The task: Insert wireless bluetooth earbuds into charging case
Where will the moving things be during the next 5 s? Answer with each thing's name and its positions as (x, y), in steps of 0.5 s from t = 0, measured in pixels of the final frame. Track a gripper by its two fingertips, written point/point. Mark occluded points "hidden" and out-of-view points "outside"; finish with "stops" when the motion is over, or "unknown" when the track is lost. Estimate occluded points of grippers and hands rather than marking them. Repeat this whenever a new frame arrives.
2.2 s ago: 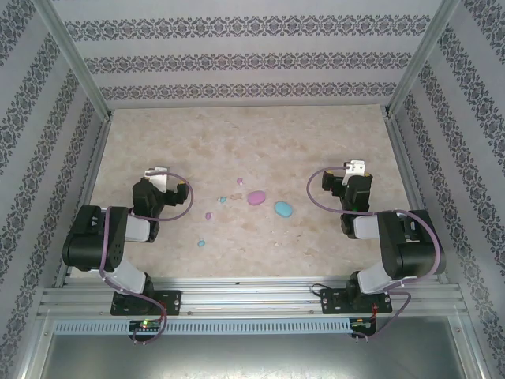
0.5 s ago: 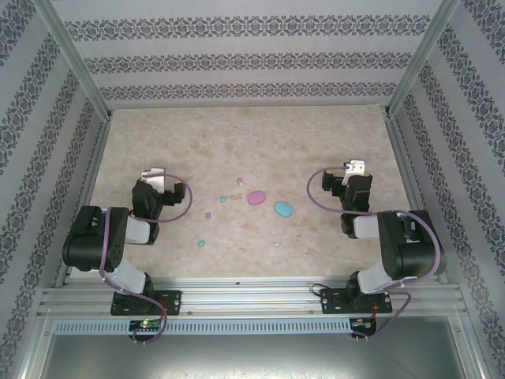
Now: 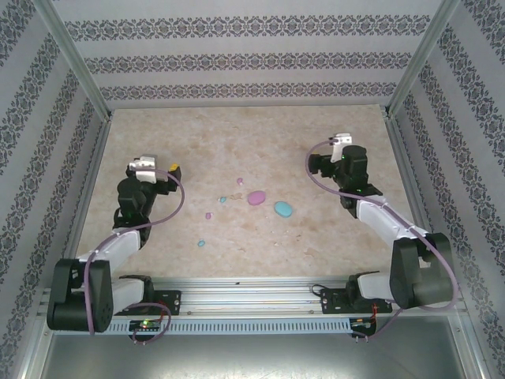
pink earbud charging case: (256, 197) (256, 197) (256, 197) (256, 197) (256, 197) (256, 192) (256, 186) (257, 182) (254, 171) (251, 159) (250, 151)
robot's left gripper: (147, 160)/(175, 163) (215, 174)/(231, 187) (247, 189)/(258, 205) (252, 194)/(261, 209) (255, 196)/(260, 206) (255, 202)/(258, 209) (253, 186)/(257, 193) (255, 180)/(259, 187) (250, 165)/(257, 178) (238, 145)/(244, 158) (249, 149)/(252, 159)
robot's right gripper: (311, 154)/(338, 151) (270, 182)/(290, 180) (302, 181)/(319, 189) (301, 181)/(318, 190) (300, 181)/(317, 189) (295, 177)/(311, 185) (269, 172)/(284, 178) (254, 179)/(263, 184) (252, 172)/(254, 175) (251, 150)/(253, 155) (251, 148)/(252, 152)

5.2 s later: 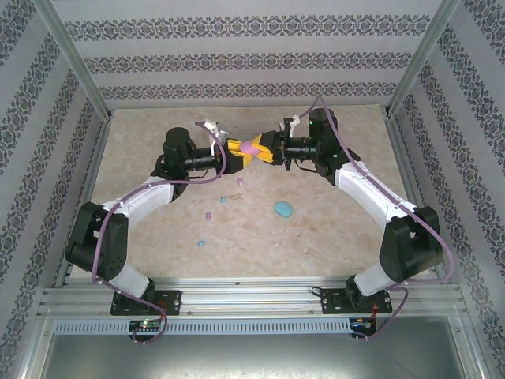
pink earbud charging case: (250, 148) (249, 147) (248, 146) (250, 144) (252, 143) (250, 142) (248, 141) (245, 140) (238, 152) (238, 156) (236, 157)
robot's left gripper: (250, 149)/(252, 157) (251, 147)/(254, 155) (257, 147)/(259, 154) (258, 146)/(260, 154) (257, 144)/(260, 153) (256, 141)/(259, 150) (256, 142)/(259, 149) (248, 140)/(250, 147) (242, 153)/(242, 161) (241, 160)/(241, 167) (241, 161)/(240, 168)
robot's right gripper: (251, 147)/(252, 152) (251, 145)/(252, 150) (250, 146)/(251, 150) (252, 145)/(253, 150) (254, 142)/(255, 147) (255, 141)/(255, 146) (254, 139)/(255, 147) (271, 130)/(275, 140) (254, 155)/(260, 142) (240, 167)/(242, 151) (240, 169)/(242, 152)

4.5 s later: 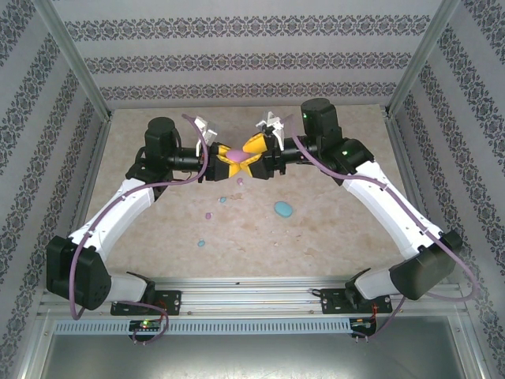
pink earbud charging case: (238, 156) (236, 157) (236, 156) (235, 152) (235, 149) (232, 151) (228, 152) (225, 153) (223, 154) (221, 151) (221, 146)
robot's left gripper: (241, 160)/(241, 167) (241, 161)/(240, 168) (240, 160)/(239, 167) (239, 157)/(239, 164) (239, 157)/(239, 164) (237, 156)/(238, 163) (226, 155)/(229, 162) (227, 156)/(228, 162) (227, 156)/(228, 162) (226, 156)/(227, 161) (227, 152)/(227, 157)
robot's right gripper: (240, 167)/(242, 151) (240, 169)/(242, 152) (241, 161)/(242, 153) (242, 146)/(245, 140) (243, 138)/(248, 134) (242, 139)/(250, 136) (246, 136)/(256, 137) (231, 156)/(241, 147) (229, 153)/(238, 142) (228, 147)/(236, 138) (222, 143)/(230, 136)

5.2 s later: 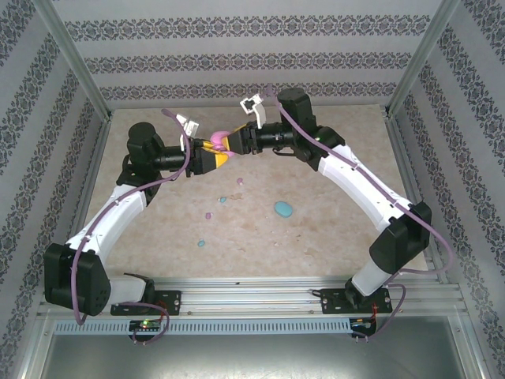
pink earbud charging case: (222, 144) (222, 144) (230, 150) (231, 148) (230, 148) (230, 149) (230, 150) (222, 155) (212, 161) (202, 167) (200, 174)
robot's left gripper: (228, 153)/(228, 157) (227, 153)/(227, 159) (223, 151)/(227, 166) (227, 150)/(229, 164) (230, 153)/(231, 164) (232, 155)/(233, 163) (232, 156)/(233, 163) (228, 156)/(230, 162) (210, 161)/(215, 166) (200, 173)/(206, 179) (198, 180)/(204, 186)
robot's right gripper: (222, 142)/(226, 138) (223, 140)/(224, 139) (232, 144)/(232, 144) (233, 142)/(234, 141) (232, 142)/(233, 142) (231, 144)/(231, 143) (231, 145)/(231, 144) (230, 149)/(236, 142) (243, 150)/(253, 149) (215, 187)/(223, 189) (195, 200)/(205, 200)

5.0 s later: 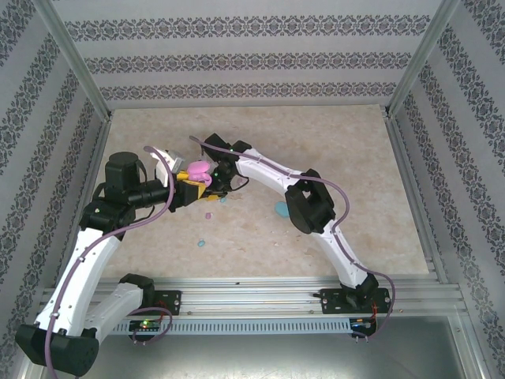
pink earbud charging case: (200, 174) (199, 174) (198, 175) (198, 177) (198, 179) (198, 182) (197, 185) (197, 189) (199, 187) (202, 183) (205, 179)
pink earbud: (208, 216) (208, 216) (208, 219) hidden hidden (212, 221) hidden hidden hidden hidden (262, 189)
robot's left gripper: (198, 180)/(204, 186) (198, 181)/(203, 187) (197, 182)/(203, 188) (196, 182)/(202, 188) (196, 182)/(202, 188) (196, 183)/(201, 189) (194, 189)/(199, 196) (195, 191)/(200, 197) (195, 191)/(200, 197) (196, 189)/(201, 195) (203, 182)/(208, 187)
robot's right gripper: (195, 200)/(205, 200) (197, 207)/(208, 206) (201, 221)/(210, 218) (209, 224)/(216, 222) (213, 219)/(219, 215) (204, 218)/(209, 211) (202, 226)/(205, 215) (205, 228)/(207, 217) (207, 227)/(208, 221) (220, 213)/(221, 211) (248, 189)/(251, 188)

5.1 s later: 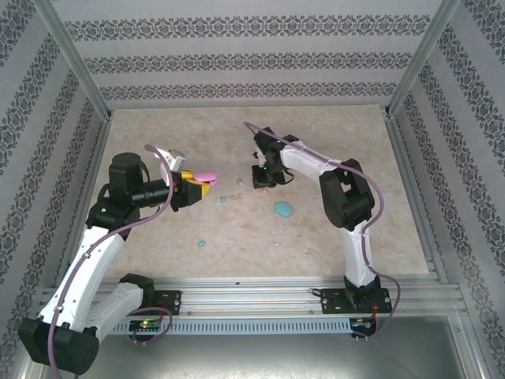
pink earbud charging case: (205, 178) (211, 174) (216, 171) (219, 170) (220, 166) (221, 165) (220, 165) (219, 164) (219, 164) (220, 162) (220, 159)
pink earbud: (262, 189) (265, 190) (268, 190) (268, 190) (268, 190) (268, 190) (268, 190) (268, 190) (268, 190) (272, 189) (279, 185)
robot's left gripper: (204, 181)/(209, 186) (209, 176)/(213, 181) (217, 173)/(220, 178) (219, 172)/(222, 177) (221, 172)/(223, 178) (221, 171)/(224, 176) (220, 170)/(224, 175) (219, 170)/(223, 175) (220, 171)/(224, 175) (220, 171)/(224, 175) (222, 163)/(225, 168)
robot's right gripper: (256, 187)/(258, 187) (260, 186)/(270, 188) (240, 168)/(250, 160) (225, 175)/(234, 166) (226, 160)/(236, 154) (242, 162)/(251, 158) (261, 180)/(271, 179) (258, 186)/(266, 183) (261, 191)/(268, 189) (264, 192)/(267, 191) (270, 177)/(272, 177)

